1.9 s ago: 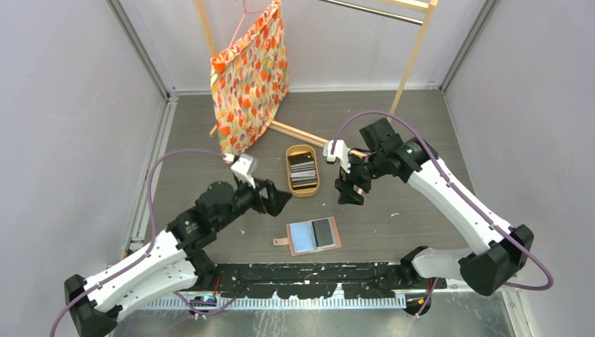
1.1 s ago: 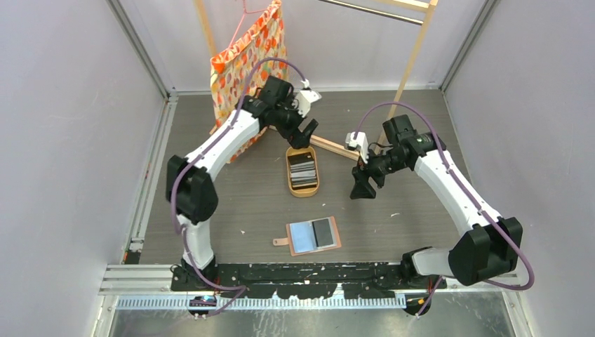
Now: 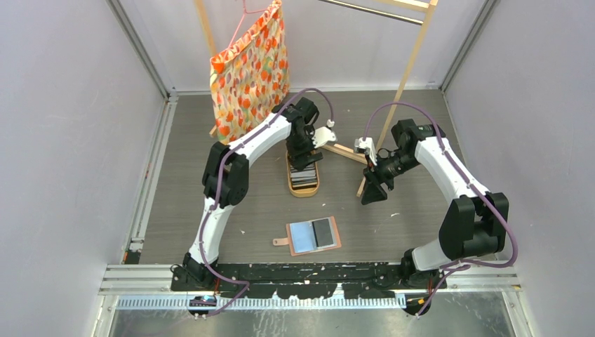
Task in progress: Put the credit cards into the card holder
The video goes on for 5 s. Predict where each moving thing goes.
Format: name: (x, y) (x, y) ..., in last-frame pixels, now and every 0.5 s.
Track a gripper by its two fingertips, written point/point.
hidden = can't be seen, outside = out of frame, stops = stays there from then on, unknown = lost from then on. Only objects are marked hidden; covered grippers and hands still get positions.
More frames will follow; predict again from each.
robot's left gripper: (298, 153)/(303, 171) (298, 155)/(303, 172) (300, 158)/(302, 167) (301, 161)/(302, 164) (301, 161)/(302, 163) (300, 160)/(301, 163) (301, 159)/(301, 160) (300, 155)/(301, 156) stops
robot's right gripper: (362, 202)/(363, 190) (362, 202)/(363, 191) (362, 203)/(363, 192) (362, 203)/(363, 192) (363, 203)/(363, 192) (363, 203)/(363, 192) (363, 203)/(364, 192) (363, 203)/(363, 192) (347, 197)/(349, 187) (337, 189)/(337, 175) (336, 188)/(336, 174)

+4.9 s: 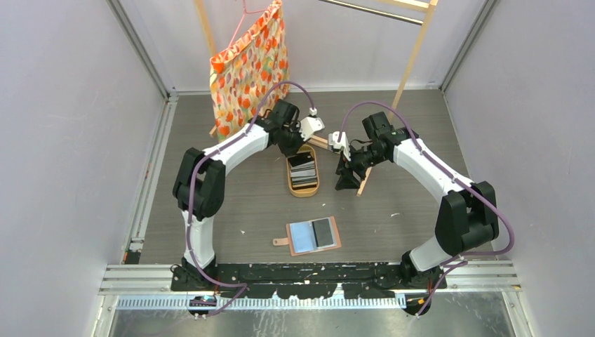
oval wooden card tray: (302, 170) (302, 170) (302, 170) (302, 170) (302, 170) (302, 172) (301, 174) (298, 178) stops
black credit card: (300, 158) (300, 158) (300, 158) (300, 158) (300, 158) (302, 160) (303, 162) (304, 167) stops
robot's left gripper: (296, 151)/(297, 152) (296, 152)/(299, 158) (289, 145)/(299, 161) (280, 133)/(298, 141) (281, 166)/(292, 164) (286, 172)/(291, 172) (288, 177)/(289, 177) (280, 178)/(280, 178) (282, 173)/(283, 173) (278, 157)/(286, 164) (283, 147)/(303, 153)
robot's right gripper: (336, 188)/(336, 174) (336, 189)/(336, 175) (339, 194)/(338, 180) (340, 197)/(339, 184) stops

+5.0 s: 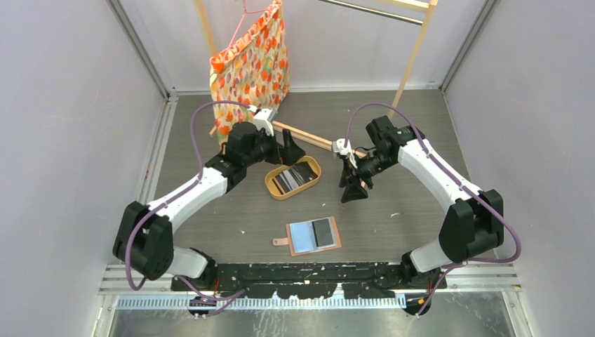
robot's left gripper: (284, 148)/(304, 152) (293, 166)/(310, 159) (295, 177)/(308, 169) (296, 177)/(310, 168) (299, 176)/(312, 167) (302, 173)/(314, 166) (306, 171)/(316, 164) stops
robot's right gripper: (341, 200)/(339, 187) (342, 200)/(340, 187) (342, 200)/(340, 187) (342, 201)/(340, 187) (342, 201)/(340, 187) (342, 201)/(340, 188) (340, 199)/(339, 186) (322, 177)/(327, 173) (314, 169)/(319, 166) stops

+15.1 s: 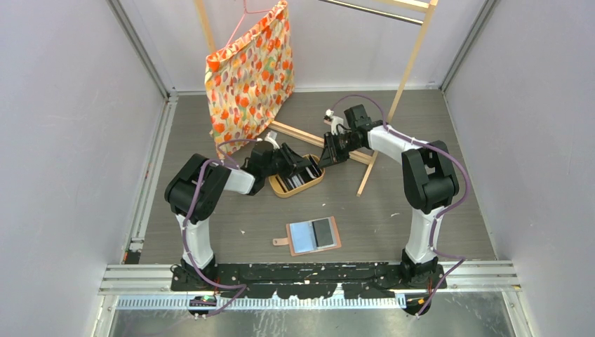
black credit card: (313, 168) (314, 167) (314, 167) (314, 166) (314, 166) (314, 166) (315, 166) (315, 166) (317, 163) (322, 151) (321, 154)
robot's right gripper: (319, 167)/(320, 167) (321, 167)/(321, 167) (320, 167)/(322, 167) (319, 167)/(322, 167) (310, 171)/(317, 168) (313, 172)/(319, 169) (314, 171)/(319, 169) (318, 168)/(320, 167) (325, 164)/(325, 164) (330, 152)/(330, 152) (329, 156)/(329, 156)

